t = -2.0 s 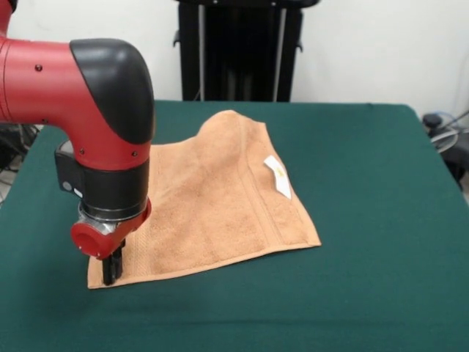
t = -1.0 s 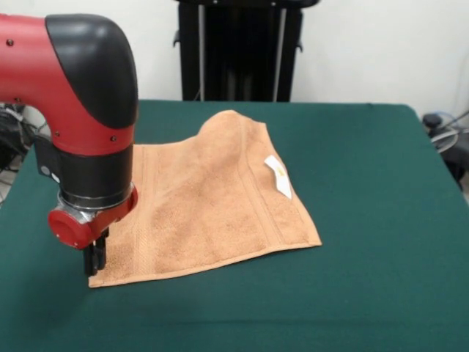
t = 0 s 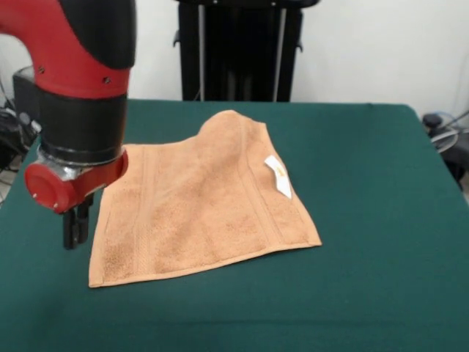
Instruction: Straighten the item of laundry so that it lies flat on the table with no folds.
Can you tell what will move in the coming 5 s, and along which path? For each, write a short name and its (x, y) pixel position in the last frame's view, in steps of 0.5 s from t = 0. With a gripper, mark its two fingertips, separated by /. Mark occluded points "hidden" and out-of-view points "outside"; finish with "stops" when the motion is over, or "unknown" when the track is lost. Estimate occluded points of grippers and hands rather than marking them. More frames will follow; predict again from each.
gripper: (83, 241)/(83, 241) (135, 214)/(135, 214) (153, 198)/(153, 198) (175, 183)/(175, 183) (206, 187)/(206, 187) (221, 203)/(221, 203) (238, 205)/(238, 205) (266, 203)/(266, 203) (267, 205)/(267, 205) (265, 212)/(265, 212) (267, 215)/(267, 215)

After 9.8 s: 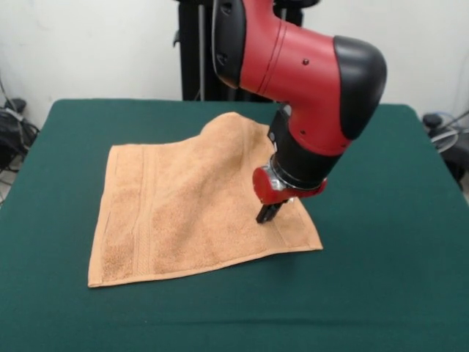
orange towel: (201, 205) (201, 205) (201, 205) (201, 206) (202, 206) (205, 210) (222, 225) (233, 235) (236, 238) (238, 239) (241, 239)
gripper: (268, 221)/(268, 221) (268, 222)/(268, 222) (268, 222)/(268, 222) (269, 222)/(269, 222) (269, 223)/(269, 223) (278, 236)/(278, 236) (297, 261)/(297, 261) (308, 275)/(308, 275) (313, 279)/(313, 279) (316, 277)/(316, 277) (328, 269)/(328, 269)

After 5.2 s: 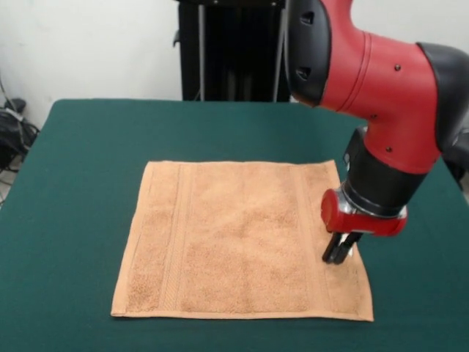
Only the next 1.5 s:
gripper: (335, 264)/(335, 264) (344, 244)/(344, 244) (333, 226)/(333, 226) (307, 202)/(307, 202)

